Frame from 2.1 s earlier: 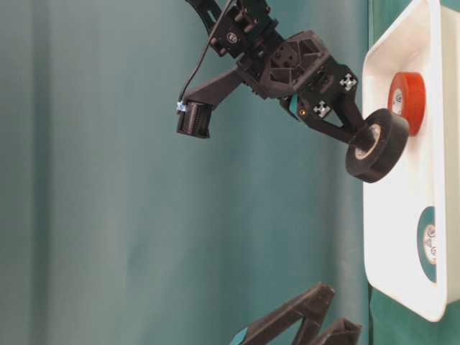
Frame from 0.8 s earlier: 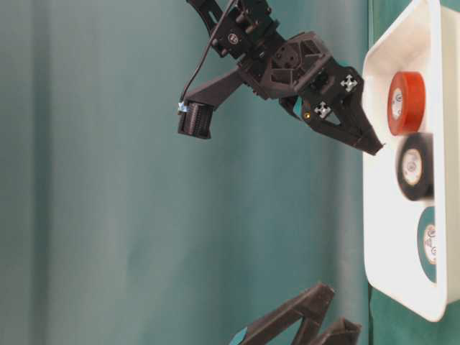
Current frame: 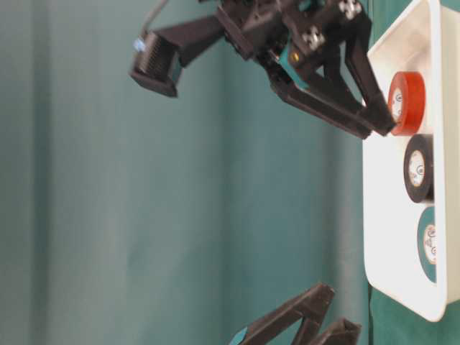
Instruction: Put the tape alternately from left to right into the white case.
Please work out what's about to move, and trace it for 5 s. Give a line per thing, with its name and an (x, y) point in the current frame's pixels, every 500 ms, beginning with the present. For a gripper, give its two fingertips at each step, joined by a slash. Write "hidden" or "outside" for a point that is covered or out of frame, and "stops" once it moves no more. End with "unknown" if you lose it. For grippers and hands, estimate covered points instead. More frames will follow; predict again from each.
robot's left gripper: (316, 288)/(340, 332) (316, 288)/(340, 332) (322, 291)/(347, 336) outside outside outside outside outside outside outside outside
robot's right gripper: (371, 132)/(357, 132) (382, 80)/(365, 105) (412, 37)/(388, 80) (412, 37)/(389, 80) (420, 31)/(394, 75) stops

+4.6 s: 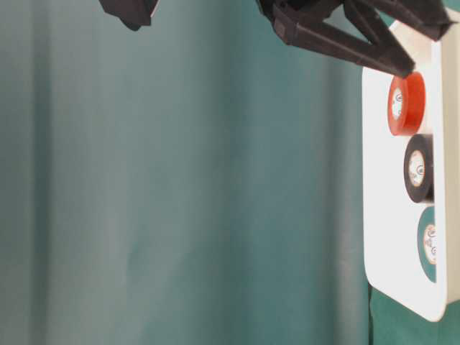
yellow tape roll: hidden hidden hidden (403, 332) (384, 290) (364, 248) (373, 238) (390, 237) (407, 237) stops
robot's left gripper: outside outside outside outside (339, 283)/(339, 282) (344, 248)/(345, 246) (345, 247)/(346, 244) (351, 270)/(360, 244) (342, 277)/(351, 252) (335, 288)/(345, 271) (344, 320)/(359, 324)
robot's right gripper: (422, 28)/(396, 72) (422, 28)/(396, 72) (422, 28)/(396, 72) (423, 27)/(397, 72) (428, 23)/(401, 68) (428, 23)/(401, 68) (430, 21)/(403, 67) (429, 22)/(402, 67) (429, 22)/(402, 67) (433, 20)/(405, 65) (437, 23)/(406, 64)

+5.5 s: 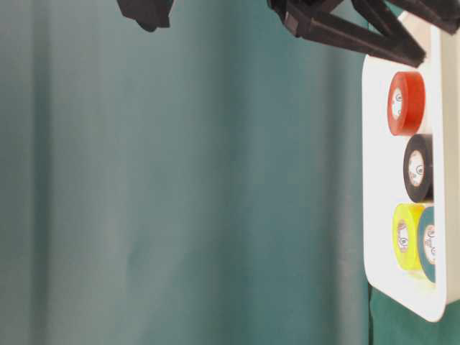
blue tape roll: hidden hidden hidden hidden hidden hidden hidden (458, 7) (429, 12) (387, 34) (364, 63)
robot's right gripper: (441, 23)/(408, 62) (440, 24)/(407, 62) outside/(423, 24) outside outside outside outside outside outside (381, 37)/(369, 35) (376, 83)/(366, 76)

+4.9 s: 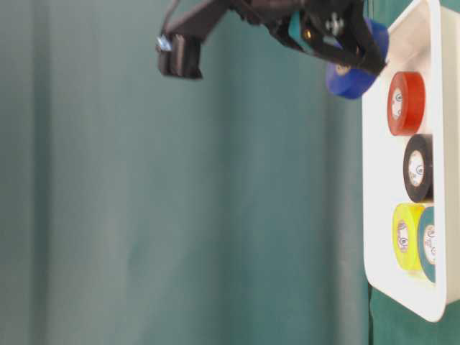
blue tape roll: (357, 59) (393, 72) (408, 78) (429, 78) stops
robot's right gripper: (371, 76)/(360, 70) (404, 91)/(393, 84) (419, 95)/(408, 88) (428, 101)/(399, 84) (421, 108)/(393, 93) (391, 118)/(367, 108) (408, 112)/(379, 115) (455, 74)/(413, 93) (459, 70)/(415, 91) outside/(417, 88) outside/(421, 85)

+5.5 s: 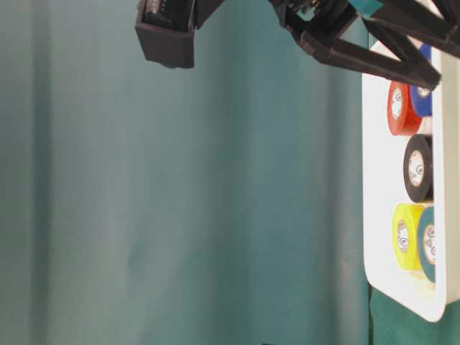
white tape roll: hidden hidden hidden hidden (402, 313) (390, 274) (374, 219) (373, 200) (372, 180) (393, 171) (394, 171)
robot's left gripper: outside outside outside outside outside (369, 278)/(369, 276) (354, 227)/(354, 224) (350, 189)/(350, 186) (352, 191)/(354, 185) (347, 201)/(358, 170) (333, 219)/(343, 192)

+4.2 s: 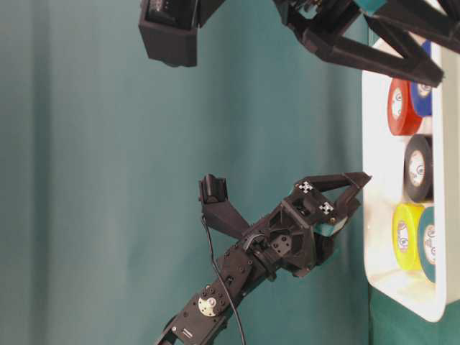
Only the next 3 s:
robot's left gripper: (349, 199)/(357, 175) (350, 204)/(361, 174) (340, 233)/(351, 212) (359, 256)/(380, 254) (377, 296)/(405, 315) (370, 305)/(398, 330) (356, 318)/outside
robot's right gripper: outside/(425, 81) outside/(425, 81) outside/(424, 81) outside/(423, 79) outside/(421, 79) outside/(419, 82) (450, 63)/(406, 80)

